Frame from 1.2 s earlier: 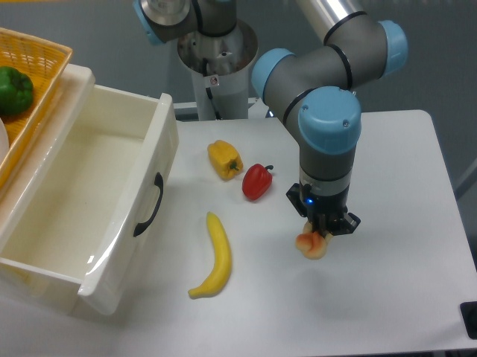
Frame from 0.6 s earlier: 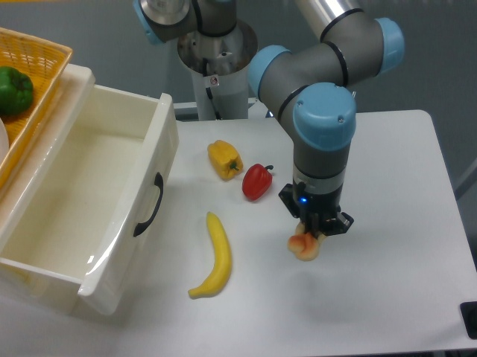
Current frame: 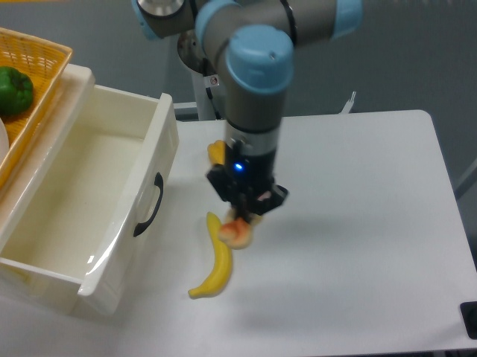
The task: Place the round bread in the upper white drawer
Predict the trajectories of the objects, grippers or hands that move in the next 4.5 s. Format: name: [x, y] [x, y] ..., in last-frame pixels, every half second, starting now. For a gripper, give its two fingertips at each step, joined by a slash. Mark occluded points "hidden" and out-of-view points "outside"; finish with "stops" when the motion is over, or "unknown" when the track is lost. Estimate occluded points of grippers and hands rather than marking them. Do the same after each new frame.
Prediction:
round bread: [236, 233] [160, 205] [124, 197] [99, 195] [81, 195] [83, 204] [67, 199] [50, 188] [46, 193] [46, 193]
gripper: [243, 220]/[243, 220] [165, 193]/[165, 193] [108, 180]/[108, 180] [88, 182]/[77, 175] [101, 188]/[59, 161] [101, 188]/[58, 161] [101, 188]/[58, 161] [152, 192]/[104, 170] [240, 204]/[191, 187] [316, 218]/[276, 194]

